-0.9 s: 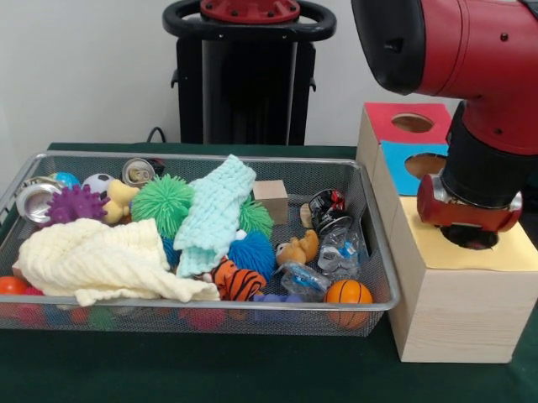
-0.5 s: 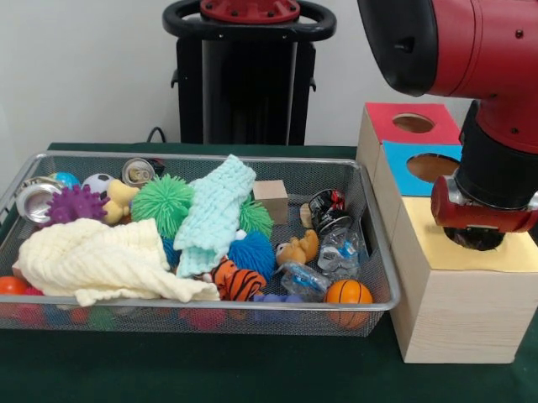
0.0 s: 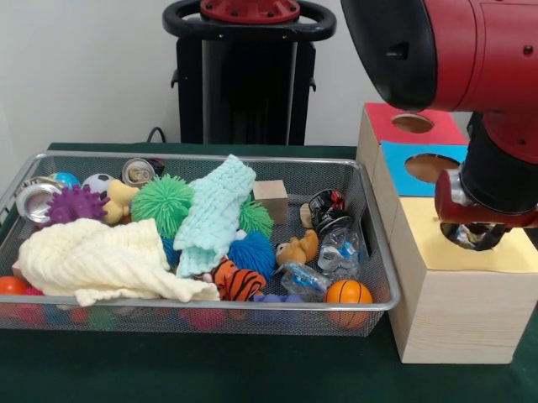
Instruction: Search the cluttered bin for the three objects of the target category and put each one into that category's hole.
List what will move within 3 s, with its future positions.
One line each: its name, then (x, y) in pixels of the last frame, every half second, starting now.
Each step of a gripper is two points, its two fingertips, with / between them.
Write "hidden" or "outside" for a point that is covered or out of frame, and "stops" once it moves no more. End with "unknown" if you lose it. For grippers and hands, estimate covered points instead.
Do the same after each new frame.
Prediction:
crumpled colorful wrapper: (472, 237) (472, 243) (474, 247) stops
gripper: (470, 252)/(444, 251) (475, 246)/(448, 246) (479, 244)/(452, 243) (479, 244)/(452, 243) (495, 245)/(461, 244) (488, 204)/(444, 202) (475, 152)/(428, 151)

